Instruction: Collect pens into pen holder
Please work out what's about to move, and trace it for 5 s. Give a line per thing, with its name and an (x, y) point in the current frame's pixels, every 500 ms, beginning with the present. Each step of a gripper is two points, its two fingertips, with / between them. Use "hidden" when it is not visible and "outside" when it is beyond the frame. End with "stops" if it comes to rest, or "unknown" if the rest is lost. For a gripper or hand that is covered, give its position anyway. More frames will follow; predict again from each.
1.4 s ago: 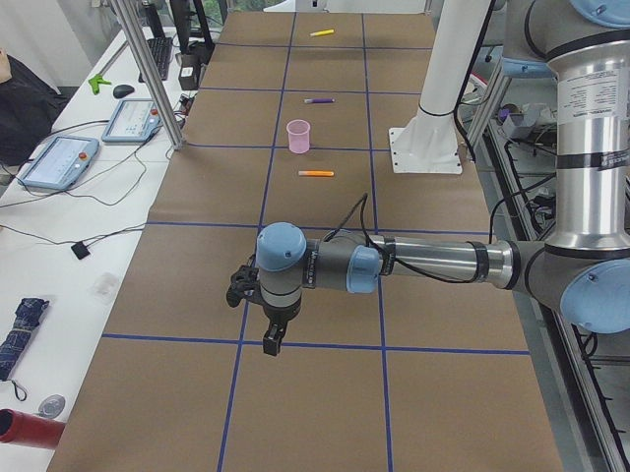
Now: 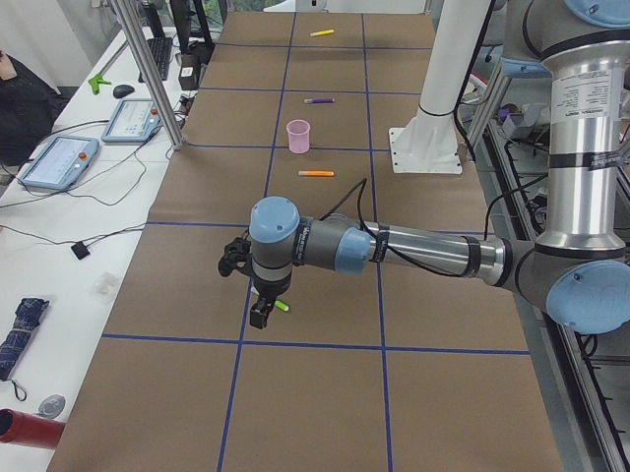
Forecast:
robot's left gripper: (262, 324)/(279, 293) (244, 287)/(266, 262) (241, 289)/(258, 265) (243, 291)/(260, 269) (251, 297)/(266, 275) (255, 299)/(268, 280) (257, 299)/(267, 285) (258, 300)/(269, 286) (260, 301)/(270, 287) (261, 302)/(270, 290) (264, 296)/(267, 292)

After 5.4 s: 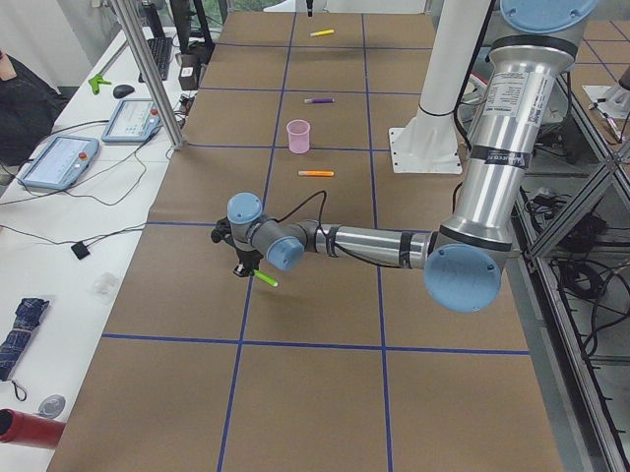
green highlighter pen: (259, 274) (245, 245) (232, 217) (226, 198) (226, 194) (226, 195) (226, 195) (226, 195) (224, 195) (224, 194) (227, 185)
robot's left gripper: (253, 275)/(256, 271) (231, 246)/(235, 242) (223, 215)/(226, 211) (218, 195)/(222, 191) stops
robot's right gripper: (311, 18)/(311, 12) (314, 25)/(311, 19) (317, 28)/(313, 22) (319, 28)/(315, 21) (318, 31)/(313, 24) (318, 32)/(313, 25) (319, 36)/(315, 29) (320, 38)/(316, 31) (318, 37)/(316, 34) stops

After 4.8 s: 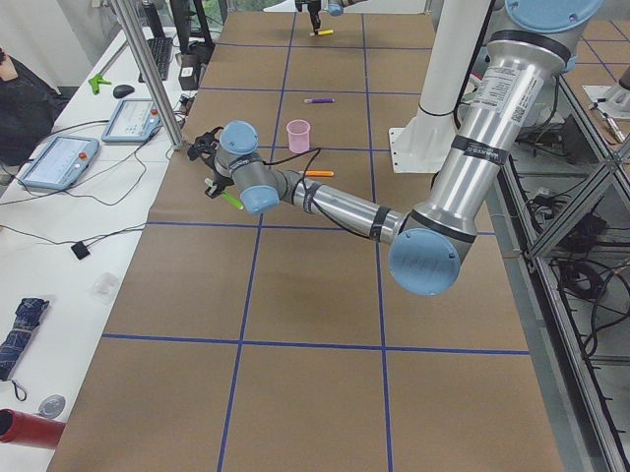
green highlighter pen: (223, 194) (230, 176) (237, 158) (256, 131) (270, 117) (281, 110) (285, 114) (287, 124) hidden hidden hidden
yellow highlighter pen: (321, 32) (310, 28) (299, 24) (292, 22) (287, 21) (283, 20) (282, 20) (282, 20) (281, 19) stops
robot's left gripper: (217, 193)/(221, 189) (214, 187)/(217, 183) (226, 158)/(230, 155) (252, 129)/(255, 126) (269, 109)/(271, 105) (275, 105)/(277, 101) (278, 111)/(281, 107) (281, 118)/(284, 115) (281, 123)/(286, 116) (281, 121)/(292, 106) (276, 121)/(285, 106)
robot's right gripper: (317, 36)/(316, 35) (306, 33)/(306, 32) (293, 26)/(293, 25) (286, 23)/(286, 22) (281, 21)/(280, 20) (277, 20)/(277, 19) (277, 20)/(276, 19) (276, 20)/(276, 19) (275, 19)/(275, 18) (272, 18)/(271, 16) (269, 15)/(268, 14)

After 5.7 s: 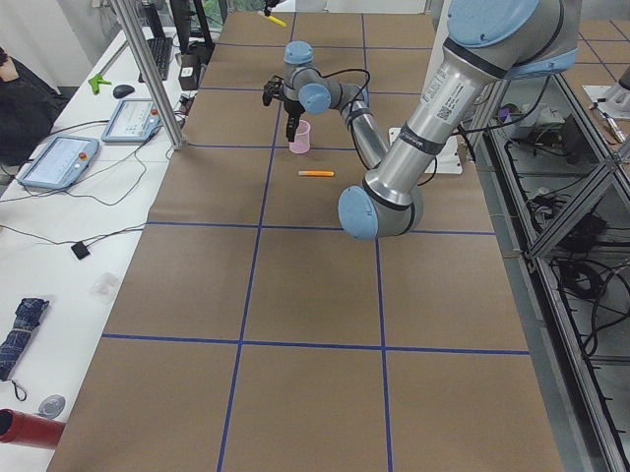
orange highlighter pen: (316, 173) (316, 173) (316, 173) (316, 173) (316, 173) (316, 173) (315, 172) (314, 169) (312, 166) (297, 155) (276, 143)
yellow highlighter pen: (273, 19) (273, 31) (274, 43) (275, 53) (278, 58) (279, 61) (279, 63) (279, 62) (279, 62) hidden hidden
robot's left gripper: (291, 142)/(296, 127) (300, 158)/(303, 143) (307, 171)/(310, 155) (306, 175)/(309, 159) (307, 176)/(310, 163) (308, 178)/(310, 167) (308, 178)/(310, 169) (309, 177)/(310, 172) (309, 172)/(310, 169) (290, 155)/(290, 152) (267, 143)/(268, 139)
robot's right gripper: (266, 17)/(265, 16) (266, 32)/(265, 31) (268, 42)/(266, 41) (270, 50)/(268, 49) (272, 55)/(270, 54) (273, 58)/(272, 58) (273, 60)/(272, 59) (273, 60)/(272, 59) (273, 59)/(272, 59) (272, 60)/(271, 59) (279, 75)/(277, 74)

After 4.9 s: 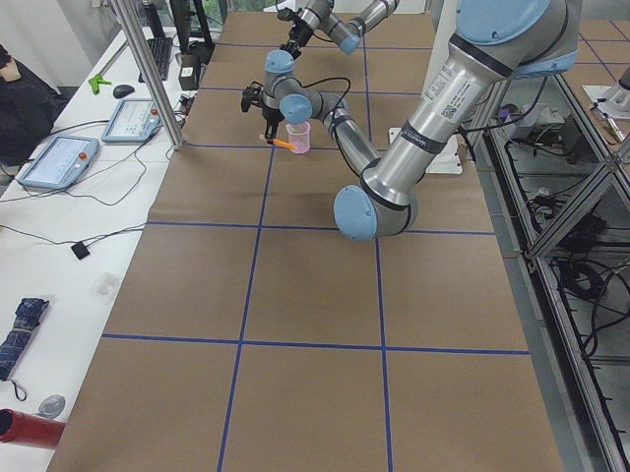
orange highlighter pen: (278, 143) (271, 146) (269, 150) (269, 153) (269, 156) (269, 156) (268, 154) (265, 144) (263, 134) (277, 124) (288, 117)
robot's left gripper: (270, 144)/(271, 140) (261, 145)/(262, 142) (260, 152)/(261, 149) (260, 156)/(262, 152) (260, 157)/(261, 153) (260, 158)/(262, 155) (257, 152)/(258, 149) (249, 140)/(251, 137) (255, 131)/(257, 128) (270, 118)/(272, 114) (283, 114)/(286, 110)
robot's right gripper: (277, 71)/(275, 70) (287, 89)/(285, 88) (286, 100)/(284, 99) (285, 106)/(283, 105) (289, 114)/(287, 112) (290, 116)/(287, 113) (295, 115)/(286, 108) (290, 111)/(283, 103) (287, 91)/(285, 83) (292, 85)/(293, 76) (296, 85)/(298, 75)

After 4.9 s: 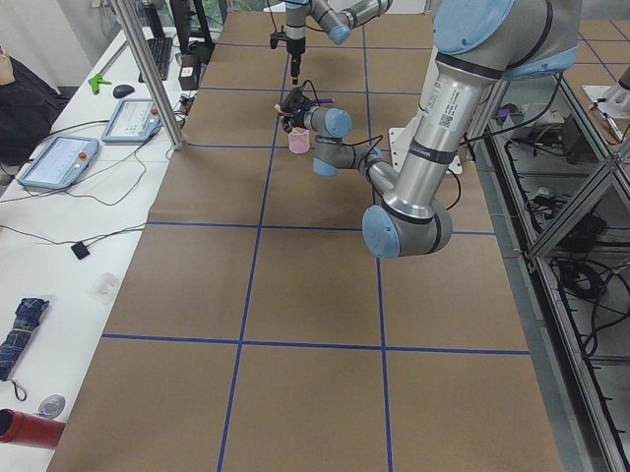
orange highlighter pen: (287, 117) (290, 116) (292, 115) (293, 120) (294, 124) (295, 127) (297, 129) stops
robot's left gripper: (281, 114)/(284, 111) (288, 110)/(290, 107) (287, 110)/(289, 106) (286, 115)/(288, 111) (288, 117)/(290, 114) (289, 117)/(292, 112) (285, 114)/(294, 101) (269, 107)/(277, 91) (253, 109)/(263, 87) (244, 119)/(251, 97) (243, 122)/(250, 100)
robot's right gripper: (295, 85)/(297, 75) (296, 87)/(298, 77) (297, 88)/(298, 78) (297, 88)/(298, 78) (297, 88)/(298, 78) (297, 89)/(298, 78) (297, 89)/(299, 79) (298, 90)/(300, 80) (302, 94)/(303, 83) (307, 99)/(307, 87) (309, 102)/(308, 91)

